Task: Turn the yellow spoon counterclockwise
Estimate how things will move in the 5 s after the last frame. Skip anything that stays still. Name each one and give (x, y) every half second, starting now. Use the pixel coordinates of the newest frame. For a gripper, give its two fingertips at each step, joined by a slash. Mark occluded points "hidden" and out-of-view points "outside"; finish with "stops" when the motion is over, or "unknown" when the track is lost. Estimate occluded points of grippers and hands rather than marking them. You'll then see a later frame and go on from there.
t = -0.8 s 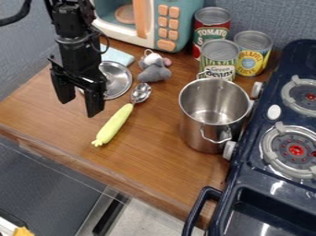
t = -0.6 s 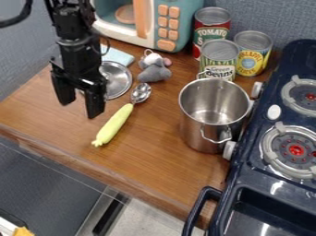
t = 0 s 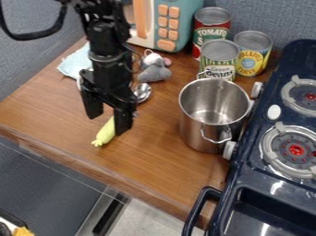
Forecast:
yellow-handled spoon: (121, 116) (122, 116) (123, 116) (124, 116) (117, 113) (108, 109) (100, 110) (92, 117) (83, 124) (84, 128) (85, 131)
black robot gripper: (96, 116)/(123, 132) (111, 120)/(138, 134) (111, 120)/(132, 132) (111, 121)/(127, 129) (104, 119)/(120, 126) (96, 118)/(116, 122) (94, 124)/(114, 121) (92, 131)/(109, 123) (91, 138)/(104, 125) (92, 142)/(105, 129) (92, 144)/(109, 128)

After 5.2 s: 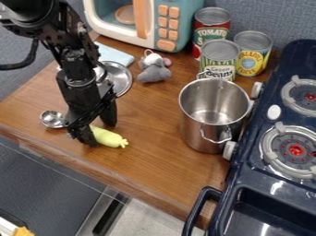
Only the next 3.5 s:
black robot gripper: (92, 145)/(112, 125) (91, 144)/(113, 121) (83, 131)/(108, 107) (76, 116)/(107, 99) (77, 102)/(118, 104) (86, 101)/(117, 113) (89, 100)/(118, 113) (87, 101)/(115, 114)

